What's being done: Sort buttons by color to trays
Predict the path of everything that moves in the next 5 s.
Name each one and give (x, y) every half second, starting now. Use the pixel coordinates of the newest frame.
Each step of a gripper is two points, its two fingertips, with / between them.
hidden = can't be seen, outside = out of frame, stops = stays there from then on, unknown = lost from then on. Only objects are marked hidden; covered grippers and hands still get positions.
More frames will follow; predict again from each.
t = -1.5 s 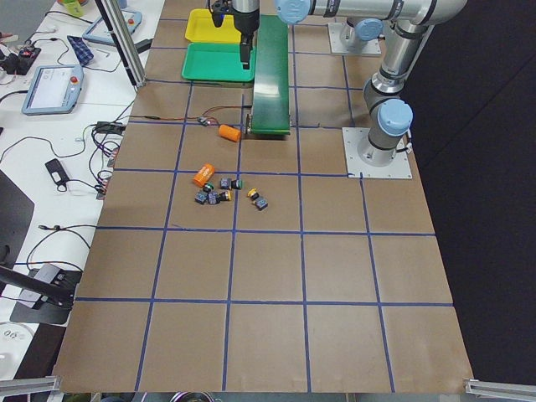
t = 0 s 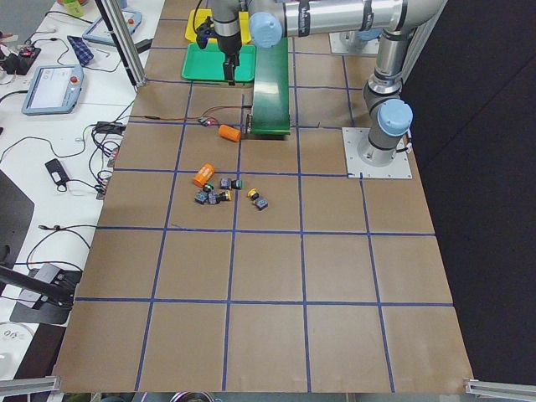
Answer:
plain orange cylinder: (229, 132) (229, 132) (229, 132) (229, 132) (229, 133) (229, 134) (230, 130) (230, 123) (237, 109) (247, 100) (254, 102)
robot's left gripper: (226, 93)/(232, 75) (216, 117)/(225, 100) (221, 140)/(230, 124) (223, 145)/(231, 129) (224, 144)/(230, 127) (226, 142)/(231, 125) (228, 140)/(231, 130) (225, 133)/(230, 124) (236, 108)/(246, 102) (251, 101)/(262, 98) (257, 106)/(268, 104)

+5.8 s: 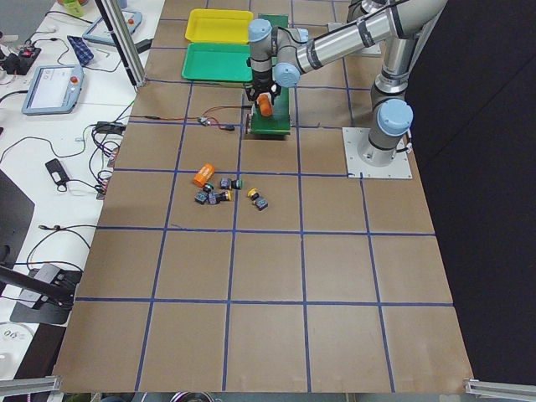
plain orange cylinder: (265, 105) (268, 102) hidden hidden hidden (273, 88) (274, 85) (274, 83) (274, 79) (274, 76) (274, 73)
orange cylinder with white print: (204, 175) (204, 175) (204, 175) (204, 175) (204, 175) (204, 175) (204, 175) (206, 173) (225, 150) (243, 127) (261, 106)
robot's left gripper: (258, 107)/(272, 104) (250, 105)/(270, 101) (237, 120)/(257, 110) (212, 146)/(232, 134) (194, 162)/(216, 155) (198, 172)/(219, 165) (197, 175)/(218, 168) (196, 176)/(215, 170) (209, 151)/(221, 147) (238, 115)/(250, 112) (256, 105)/(267, 102)

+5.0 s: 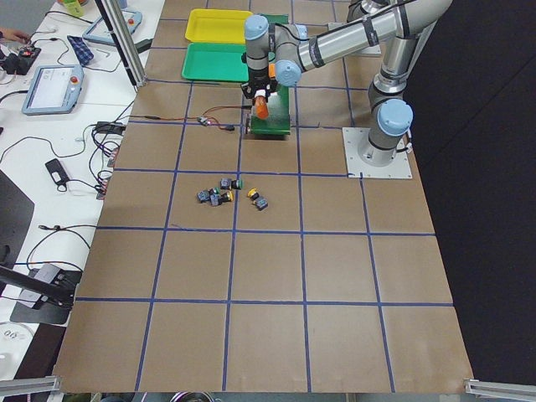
plain orange cylinder: (274, 74) (275, 71) (274, 68) (274, 65) (274, 62) (274, 59) (274, 57) (274, 55) (274, 52) hidden hidden
orange cylinder with white print: (260, 106) (265, 106) hidden hidden hidden (271, 94) (271, 91) (271, 88) hidden hidden (271, 78)
yellow push button: (258, 199) (258, 199) (258, 199) (258, 199) (258, 199) (258, 199) (258, 200) (257, 200) (257, 169) (261, 141) (265, 116)
robot's left gripper: (255, 104)/(266, 102) (252, 106)/(271, 102) (250, 109)/(270, 103) (244, 153)/(259, 137) (243, 195)/(254, 176) (249, 207)/(259, 187) (254, 208)/(264, 190) (256, 204)/(261, 195) (255, 178)/(259, 170) (259, 138)/(261, 130) (268, 117)/(269, 110)

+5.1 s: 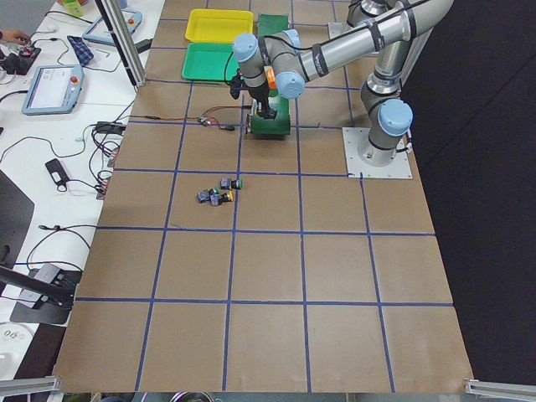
plain orange cylinder: hidden hidden (274, 42) (274, 40) (275, 38) (275, 35) (275, 33) (275, 31) (275, 29) (275, 27) (275, 24)
orange cylinder with white print: (271, 78) (271, 75) (271, 73) (272, 70) (272, 68) (272, 65) (272, 63) (272, 60) (272, 58) (272, 56) (272, 53)
yellow push button: (266, 111) (268, 113) (269, 115) hidden hidden hidden hidden (270, 98) (270, 95) (270, 92) hidden
green push button: (231, 183) (231, 183) (231, 183) (231, 183) (231, 183) (231, 183) (231, 183) (231, 183) (232, 183) (233, 181) (239, 159)
robot's left gripper: (270, 116)/(270, 109) (272, 117)/(272, 109) (256, 122)/(256, 104) (230, 144)/(230, 124) (216, 173)/(217, 152) (217, 184)/(218, 163) (226, 190)/(226, 169) (240, 188)/(238, 168) (238, 194)/(236, 174) (239, 189)/(238, 178) (246, 164)/(245, 157)

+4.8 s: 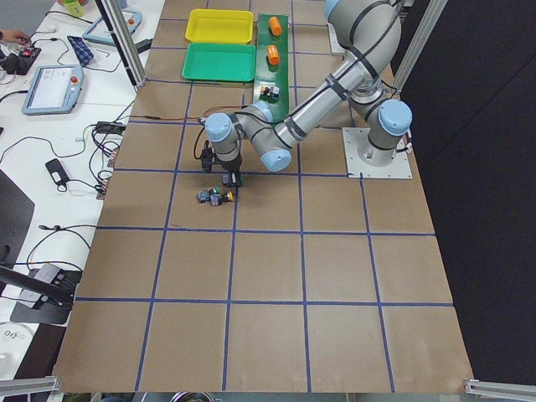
plain orange cylinder: (275, 26) (275, 23) (275, 21) (275, 19) (275, 17) (275, 15) (276, 13) (276, 11) (274, 10) (268, 9) (266, 9)
orange cylinder with white print: (272, 54) hidden hidden hidden hidden hidden (273, 41) (273, 38) (273, 35) (273, 33) (273, 30)
yellow push button: (270, 90) hidden hidden (270, 81) (270, 80) (270, 78) (270, 75) (270, 72) (270, 69) (270, 66) hidden
green push button: (233, 179) (250, 143) (266, 117) (270, 112) (270, 110) (270, 107) (271, 104) (271, 101) (271, 98) hidden hidden
yellow push button: (221, 199) (221, 199) (221, 199) (221, 199) (221, 199) (221, 199) (221, 199) (221, 199) (225, 193) (236, 173) (247, 154)
robot's left gripper: (241, 176)/(241, 169) (256, 134)/(256, 128) (274, 117)/(275, 111) (270, 118)/(271, 104) (239, 135)/(240, 117) (220, 175)/(223, 155) (223, 196)/(228, 175) (223, 205)/(228, 185) (227, 203)/(231, 190) (239, 185)/(241, 176) (257, 139)/(258, 131)

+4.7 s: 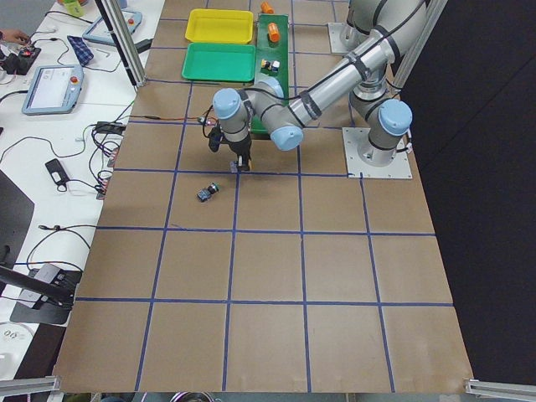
orange cylinder with white print: (273, 32) (273, 30) (273, 27) (273, 25) (273, 23) (273, 21) (273, 19) (273, 17) (274, 15) (274, 14) hidden
yellow push button: (270, 65) hidden hidden hidden hidden hidden (271, 51) (271, 48) (271, 46) stops
yellow push button: (240, 166) (250, 148) (260, 130) (269, 113) hidden hidden hidden hidden hidden (271, 96) hidden
green push button: (207, 193) (207, 193) (207, 193) (207, 193) (207, 193) (207, 193) (207, 193) (207, 193) (207, 193) (212, 182) (223, 158)
robot's left gripper: (247, 172)/(248, 163) (263, 123)/(263, 116) (274, 114)/(275, 107) (273, 116)/(274, 107) (256, 117)/(257, 101) (226, 153)/(225, 134) (212, 183)/(209, 163) (212, 190)/(209, 171) (212, 198)/(209, 178) (214, 195)/(213, 185) (228, 167)/(228, 159)
robot's right gripper: outside outside outside outside outside outside outside outside (270, 21)/(272, 9) (273, 38)/(276, 27) (272, 45)/(274, 35)

